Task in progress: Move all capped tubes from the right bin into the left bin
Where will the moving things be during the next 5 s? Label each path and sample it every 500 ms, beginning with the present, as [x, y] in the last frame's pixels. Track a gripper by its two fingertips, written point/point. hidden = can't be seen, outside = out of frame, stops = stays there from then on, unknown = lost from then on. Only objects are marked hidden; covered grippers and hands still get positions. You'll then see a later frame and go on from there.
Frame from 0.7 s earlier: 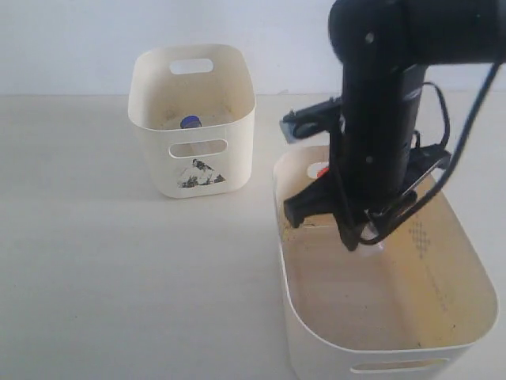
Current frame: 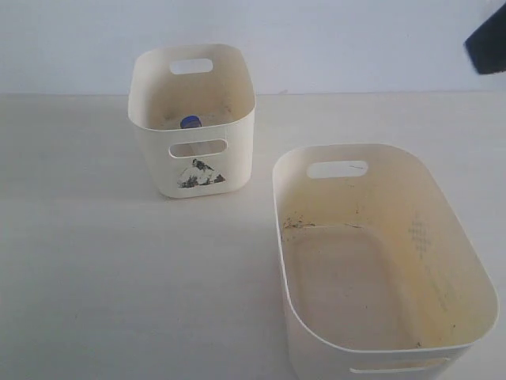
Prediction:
robot's right gripper: [486, 42]/outside outside outside [166, 99]/[202, 91] outside [303, 31]/[303, 31] [312, 56]/[312, 56] outside outside outside outside

